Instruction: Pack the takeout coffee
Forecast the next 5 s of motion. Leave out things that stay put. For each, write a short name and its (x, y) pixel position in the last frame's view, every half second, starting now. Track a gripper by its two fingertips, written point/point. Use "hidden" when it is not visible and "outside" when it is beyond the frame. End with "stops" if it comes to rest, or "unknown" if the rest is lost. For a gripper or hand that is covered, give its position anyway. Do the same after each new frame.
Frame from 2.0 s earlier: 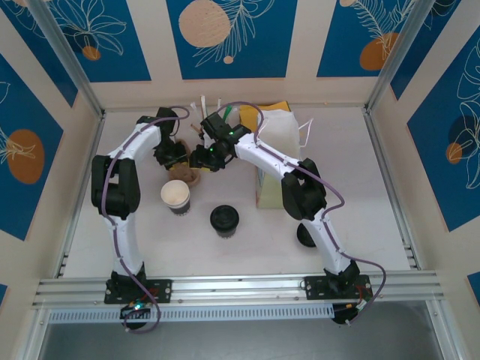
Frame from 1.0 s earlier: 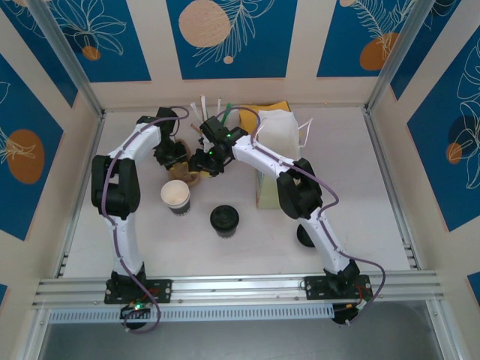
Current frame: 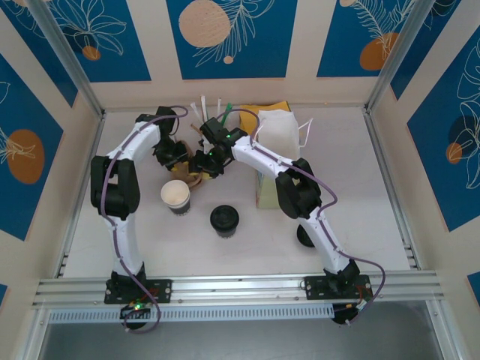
brown pulp cup carrier: (182, 162) (182, 160) (176, 151) (169, 142) (168, 130) (176, 114) (201, 106) (227, 101) (260, 104) (278, 119) (277, 130)
robot's left gripper: (179, 169)/(186, 166) (179, 168)/(185, 165) (174, 161)/(180, 158) (164, 148)/(170, 145) (157, 135)/(164, 131) (172, 120)/(179, 116) (195, 112)/(203, 109) (223, 108)/(230, 105) (256, 108)/(263, 107) (278, 125)/(286, 124) (274, 136)/(281, 136)
robot's right gripper: (192, 175)/(201, 177) (192, 174)/(203, 177) (188, 160)/(201, 161) (190, 148)/(203, 147) (209, 137)/(225, 135) (248, 142)/(264, 142) (279, 137)/(295, 139) (300, 152)/(317, 155) (299, 159)/(315, 163) (300, 163)/(316, 167) (310, 164)/(325, 170)

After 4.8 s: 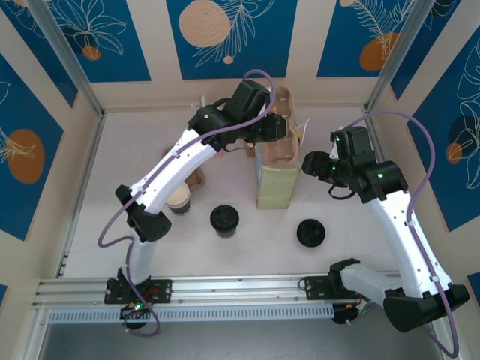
brown pulp cup carrier: (279, 127) (275, 136) (272, 140) (270, 143) (269, 144) (267, 146) (265, 147) (263, 149) (262, 152) (260, 156) (259, 161)
pale green paper bag: (277, 159) (274, 160) (272, 162) (270, 164) (270, 164) (266, 166) (264, 168) (263, 169) (262, 170) stops
robot's left gripper: (276, 131)/(283, 130) (269, 139)/(276, 139) (262, 144)/(270, 143) (262, 148)/(269, 148) (263, 149)/(270, 149) (260, 148)/(268, 148) (259, 150)/(267, 149) (258, 150)/(265, 150) (257, 153)/(264, 153) (256, 161)/(263, 161) (258, 168)/(265, 168)
robot's right gripper: (309, 164)/(325, 169) (307, 169)/(323, 174) (303, 169)/(318, 174) (303, 169)/(318, 174) (304, 169)/(319, 175) (301, 169)/(316, 174) (282, 155)/(296, 157) (292, 150)/(292, 150) (293, 150)/(293, 150) (289, 153)/(289, 153) (286, 154)/(287, 154)

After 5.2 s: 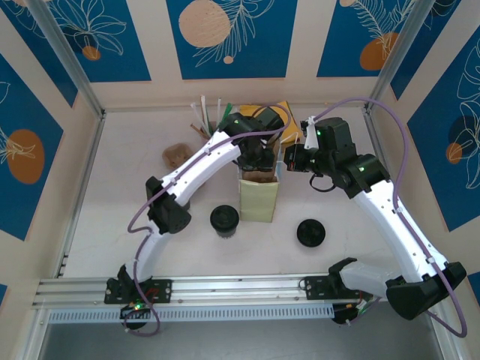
brown pulp cup carrier: (259, 164) (258, 169) (258, 174) (258, 177) (258, 179) stops
robot's left gripper: (258, 170)/(265, 170) (255, 175)/(262, 176) (255, 180)/(261, 181) (254, 183)/(261, 183) (254, 185)/(261, 186) (250, 186)/(265, 187) (250, 184)/(266, 185) (254, 170)/(270, 169) (252, 151)/(269, 150) stops

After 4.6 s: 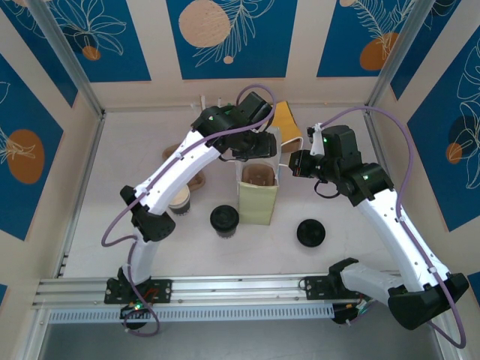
robot's left gripper: (253, 152)/(270, 151) (252, 154)/(269, 152) (252, 153)/(269, 152) (254, 149)/(272, 148) (235, 127)/(258, 126) (179, 164)/(203, 160) (171, 183)/(196, 178) (163, 190)/(193, 181) (151, 198)/(179, 188) (130, 212)/(159, 199) (127, 220)/(156, 207)
robot's right gripper: (292, 159)/(293, 159) (292, 159)/(292, 160) (291, 159)/(292, 160) (292, 159)/(293, 159) (292, 159)/(293, 159) (291, 155)/(292, 155) (292, 153)/(295, 153) (291, 161)/(306, 162) (248, 178)/(267, 174) (207, 186)/(227, 177) (198, 207)/(218, 197)

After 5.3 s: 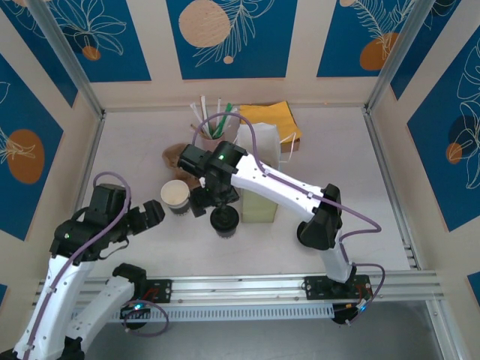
robot's left gripper: (131, 224)/(158, 211) (135, 226)/(161, 213) (141, 225)/(166, 213) stops
robot's right gripper: (203, 211)/(224, 202) (210, 216)/(233, 207) (211, 218)/(235, 209) (213, 220)/(236, 210) (213, 222)/(236, 212) (215, 224)/(237, 214) (216, 225)/(238, 215) (216, 225)/(238, 215) (215, 223)/(236, 213) (216, 223)/(235, 214) (211, 219)/(230, 210)

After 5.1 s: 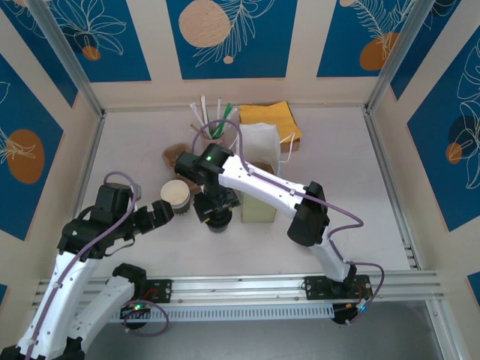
coffee cup with black lid: (217, 216) (212, 204) (209, 192) (219, 183) (229, 174) (243, 169) (253, 167) (262, 165) (263, 160) (256, 158) (256, 158)
robot's left gripper: (144, 223)/(169, 211) (145, 219)/(171, 209) (156, 211)/(179, 203) (162, 206)/(183, 199) (168, 203)/(189, 195) (178, 201)/(200, 195) (182, 198)/(203, 193) (186, 198)/(208, 193) stops
robot's right gripper: (210, 218)/(229, 209) (201, 205)/(221, 197) (202, 195)/(224, 187) (211, 184)/(233, 178) (227, 176)/(250, 171) (242, 171)/(265, 168) (256, 169)/(278, 167) (268, 165)/(290, 165) (258, 161)/(279, 160) (251, 159)/(272, 157) (250, 162)/(271, 161)

